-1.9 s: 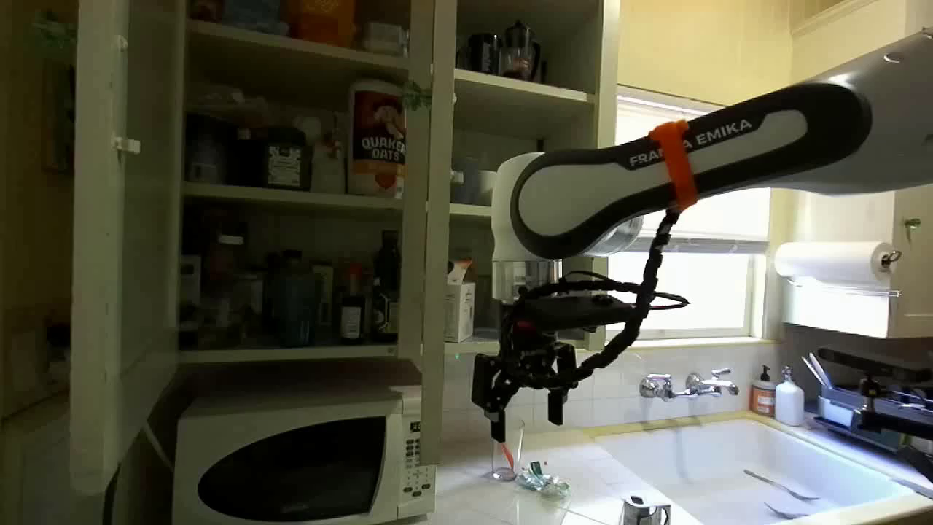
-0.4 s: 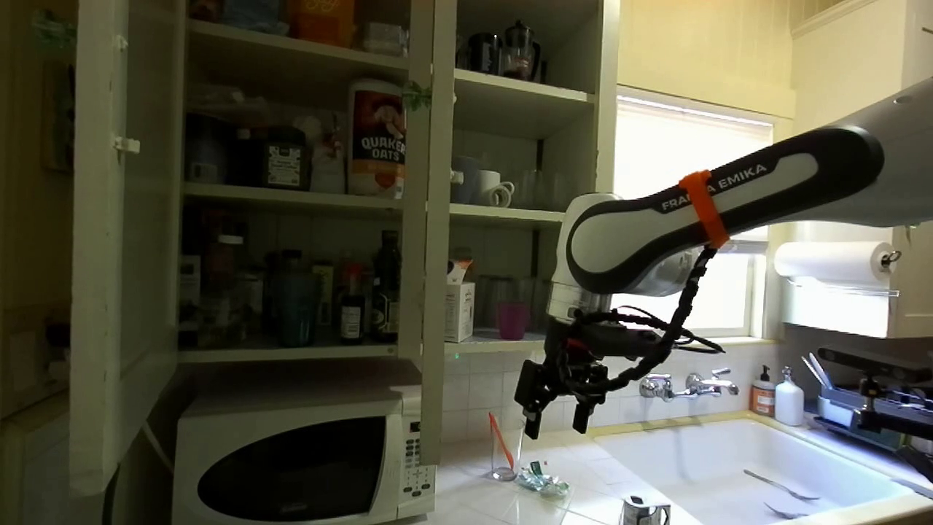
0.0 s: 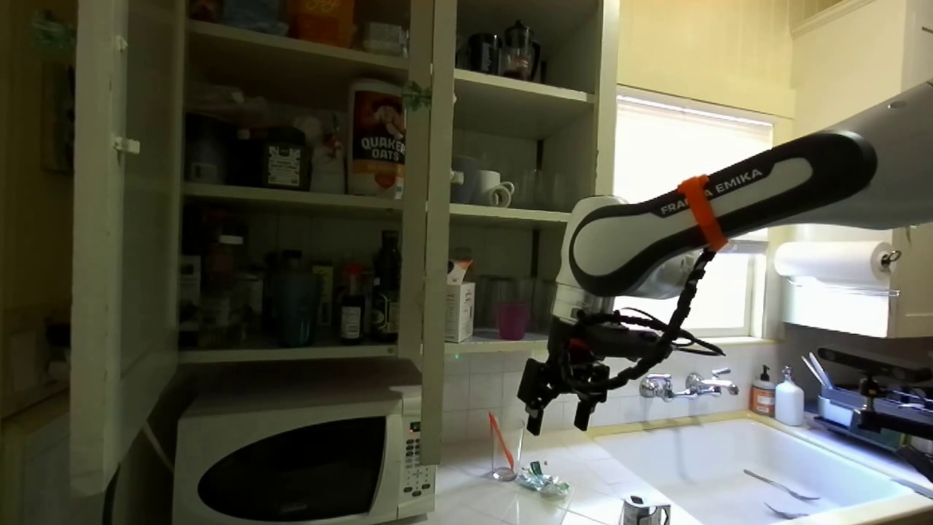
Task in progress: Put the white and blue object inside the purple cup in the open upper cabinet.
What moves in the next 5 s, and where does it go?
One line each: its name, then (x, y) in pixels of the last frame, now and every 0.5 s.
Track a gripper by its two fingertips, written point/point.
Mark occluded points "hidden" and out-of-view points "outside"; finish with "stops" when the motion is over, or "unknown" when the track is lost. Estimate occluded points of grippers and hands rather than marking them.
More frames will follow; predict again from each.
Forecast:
gripper: (579, 427)/(536, 432) (635, 457)/(597, 459) (698, 484)/(681, 486) (719, 484)/(709, 485) (736, 485)/(737, 494) (724, 475)/(735, 495) (693, 485)/(699, 510) (688, 485)/(690, 508) (671, 486)/(679, 512) (673, 500)/outside (669, 502)/outside

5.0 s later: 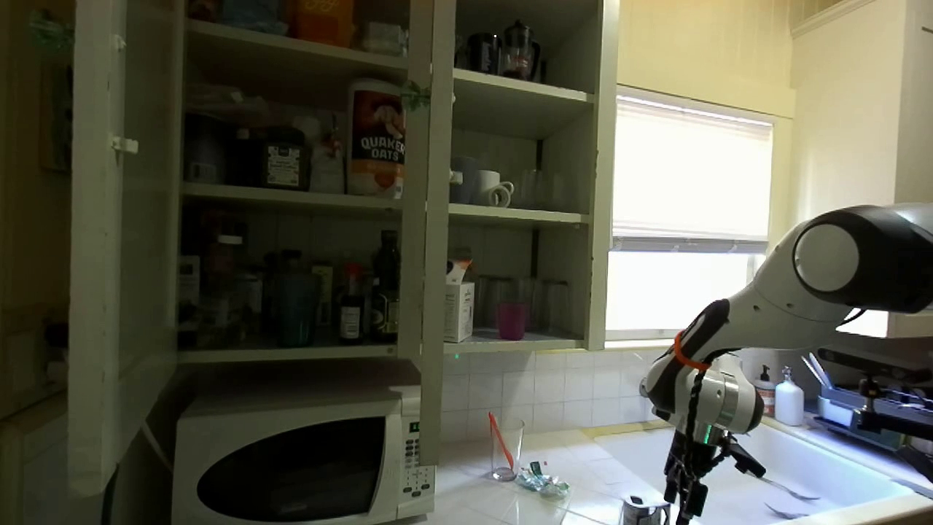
small white and blue mug: (644, 513) (644, 491) (644, 469) (643, 443) (616, 368) (598, 317) (592, 312) (573, 292) (537, 283) (531, 283) (532, 289)
gripper: (669, 502)/outside (660, 507)/(668, 522) (679, 514)/(680, 516) (671, 451)/(672, 453) (641, 366)/(641, 367) (622, 329)/(621, 331) (614, 324)/(613, 325) (594, 303)/(594, 304) (555, 294)/(554, 295) (550, 290)/(549, 292) (551, 301)/(551, 303)

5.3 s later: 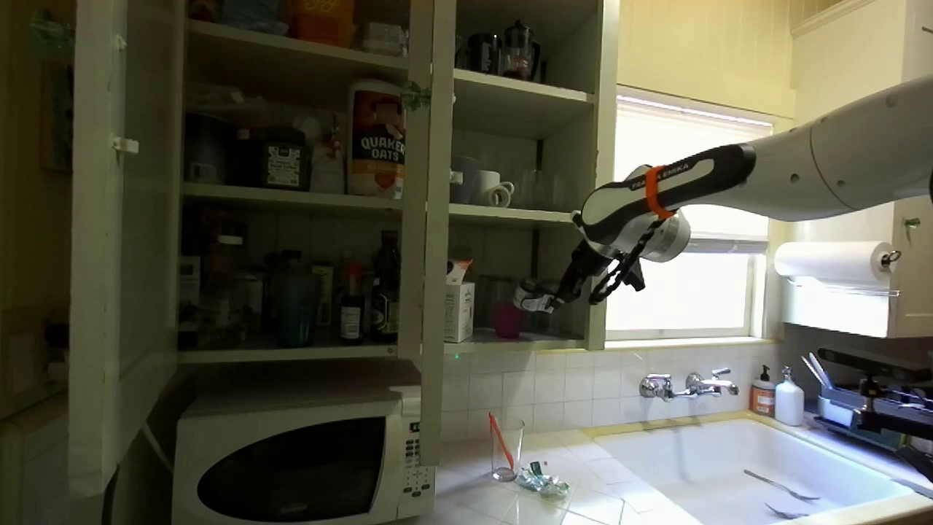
small white and blue mug: (534, 298) (526, 288) (526, 283) (531, 284) (531, 284) (528, 283) (523, 282) (517, 281) (512, 280) (513, 285) (515, 290)
gripper: (555, 305)/(554, 307) (546, 294)/(546, 296) (547, 286)/(548, 288) (555, 281)/(555, 283) (553, 280)/(554, 282) (551, 275)/(551, 278) (546, 286)/(547, 289) (532, 280)/(533, 283) (533, 270)/(534, 273) (541, 273)/(542, 276) (538, 282)/(539, 284)

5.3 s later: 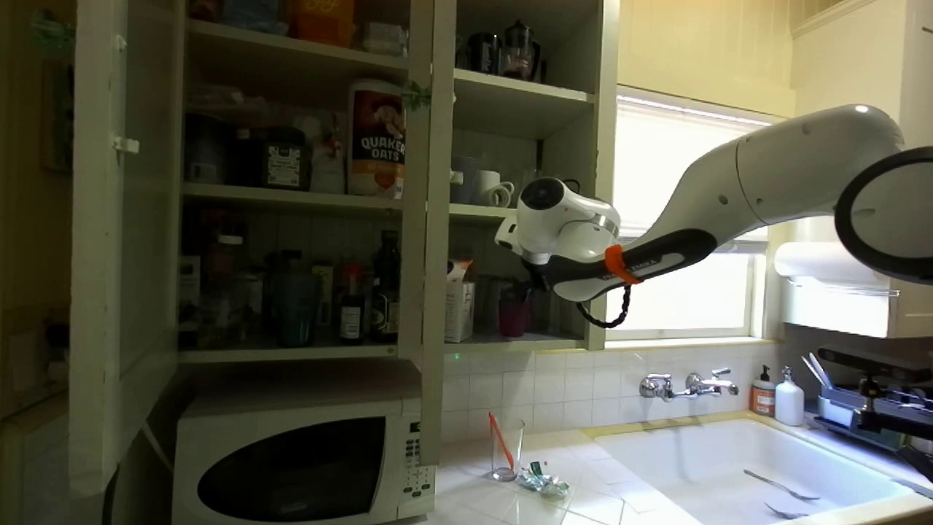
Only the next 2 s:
gripper: (535, 278)/(539, 285) (533, 264)/(544, 288) (529, 259)/(539, 290) (557, 257)/(555, 293) (654, 292)/(643, 330)

